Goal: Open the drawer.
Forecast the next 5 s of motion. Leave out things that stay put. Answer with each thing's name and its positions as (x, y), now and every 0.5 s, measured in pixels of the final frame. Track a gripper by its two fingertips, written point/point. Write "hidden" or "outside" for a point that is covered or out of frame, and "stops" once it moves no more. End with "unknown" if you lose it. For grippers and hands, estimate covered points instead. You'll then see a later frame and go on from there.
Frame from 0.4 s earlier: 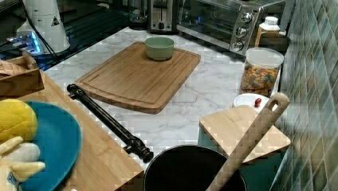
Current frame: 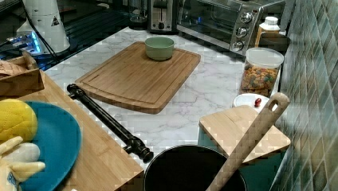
black two-finger gripper: outside outside outside outside (119, 63)/(156, 55) (101, 86)/(138, 79) (82, 109)/(119, 102) (94, 117)/(130, 106) (99, 122)/(134, 111) (103, 128)/(139, 115) (109, 131)/(145, 118)

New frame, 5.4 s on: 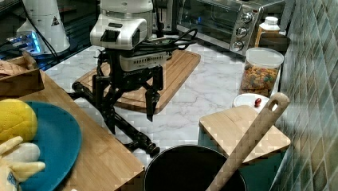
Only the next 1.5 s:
wooden drawer with black handle: (64, 138) (88, 126) (113, 114) (132, 104)
black two-finger gripper: (114, 133)/(150, 121) (136, 117)/(171, 110) (158, 101)/(192, 99) (176, 89)/(209, 90)

